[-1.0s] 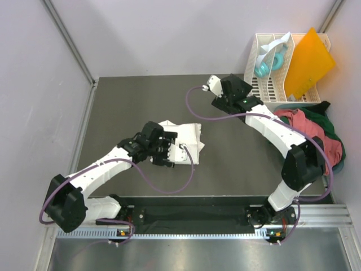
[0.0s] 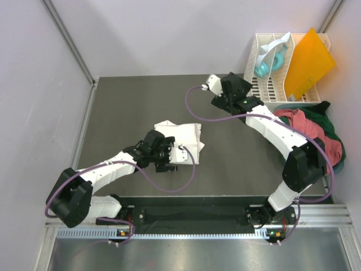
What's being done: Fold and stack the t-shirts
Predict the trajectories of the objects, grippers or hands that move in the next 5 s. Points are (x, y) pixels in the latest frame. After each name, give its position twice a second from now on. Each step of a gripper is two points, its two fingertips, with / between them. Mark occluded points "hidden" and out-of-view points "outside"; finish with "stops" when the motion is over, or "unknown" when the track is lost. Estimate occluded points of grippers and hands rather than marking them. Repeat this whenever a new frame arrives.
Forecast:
folded white t-shirt: (178, 143) (178, 143) (178, 143) (175, 134) (153, 113) (136, 100) (125, 94) (117, 91) (113, 90) stops
robot's left gripper: (168, 146)/(170, 165) (175, 151)/(175, 168) (176, 157)/(176, 157) (176, 148)/(176, 148) (157, 125)/(157, 125) (134, 111)/(134, 111) (123, 104)/(123, 105) (115, 101)/(115, 101) (107, 99)/(110, 113) (109, 107)/(119, 121) (98, 90)/(120, 98)
robot's right gripper: (232, 102)/(244, 84) (232, 97)/(244, 80) (229, 92)/(242, 74) (227, 89)/(240, 71) (227, 89)/(240, 71) (226, 88)/(239, 71) (224, 88)/(237, 71) (222, 90)/(234, 73) (221, 90)/(233, 72) (215, 100)/(226, 82) (223, 93)/(242, 75)

